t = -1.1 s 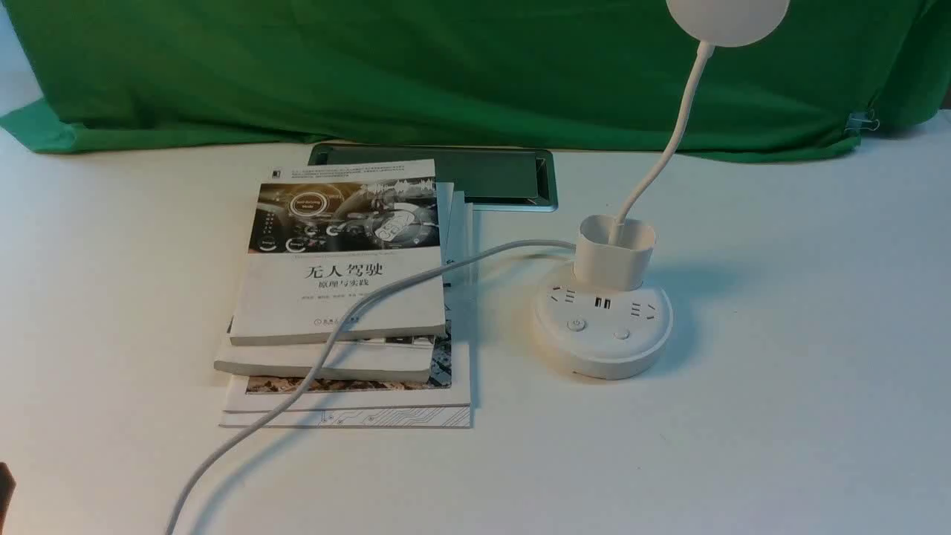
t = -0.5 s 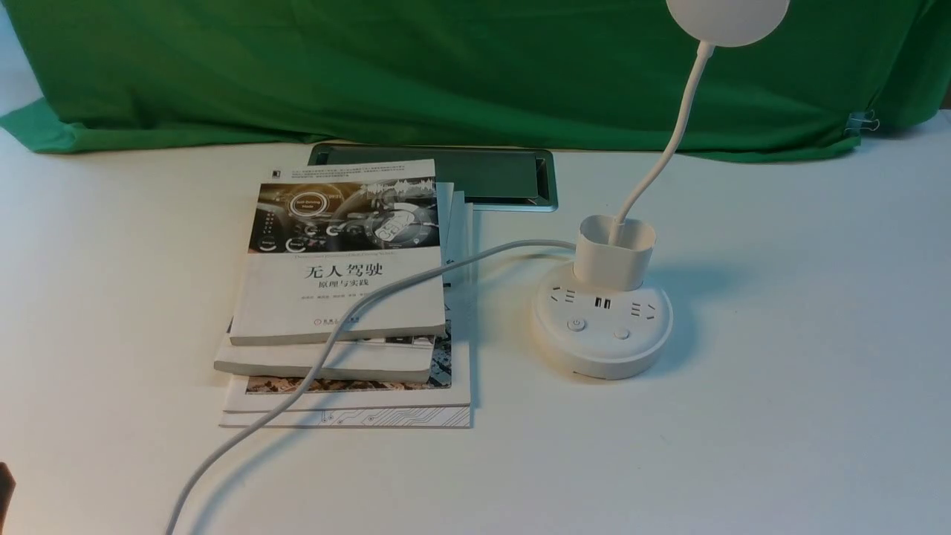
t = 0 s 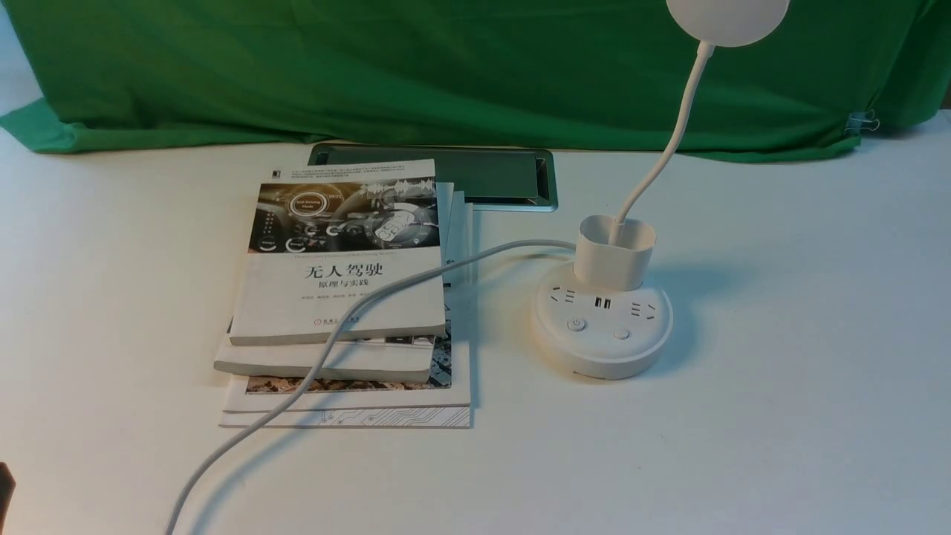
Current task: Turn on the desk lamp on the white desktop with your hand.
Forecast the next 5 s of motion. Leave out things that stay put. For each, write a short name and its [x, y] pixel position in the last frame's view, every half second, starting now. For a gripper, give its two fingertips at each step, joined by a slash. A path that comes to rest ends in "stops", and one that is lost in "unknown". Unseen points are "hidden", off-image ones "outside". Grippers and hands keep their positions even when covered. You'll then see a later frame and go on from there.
robot's right gripper: outside outside outside outside [895, 267]/[899, 264] [714, 305]/[716, 303] [659, 336]/[661, 335] [628, 317]/[630, 316] [624, 324]/[626, 323] [615, 329]/[617, 328] [645, 243]/[647, 241]

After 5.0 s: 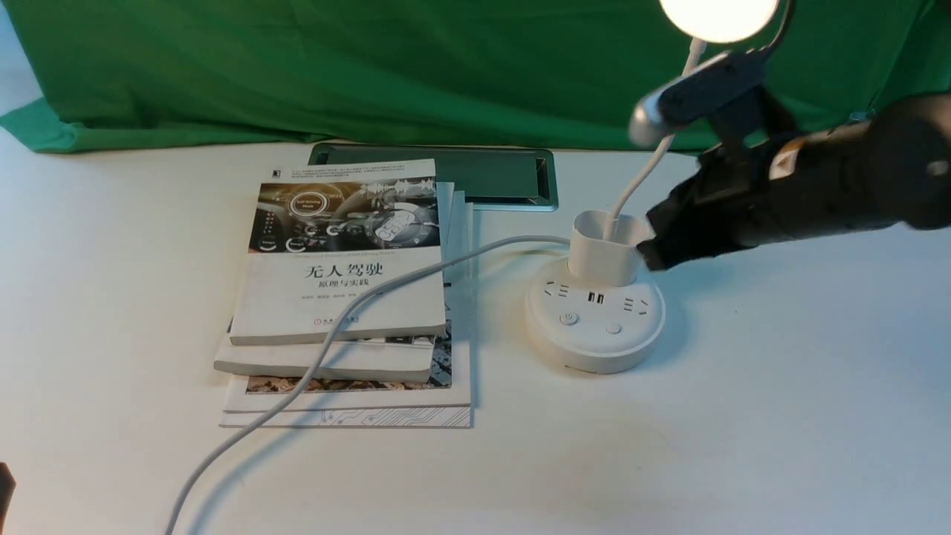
robot's right gripper: [653, 229]/[655, 227] [845, 303]/[849, 301] outside outside outside outside outside outside outside outside outside

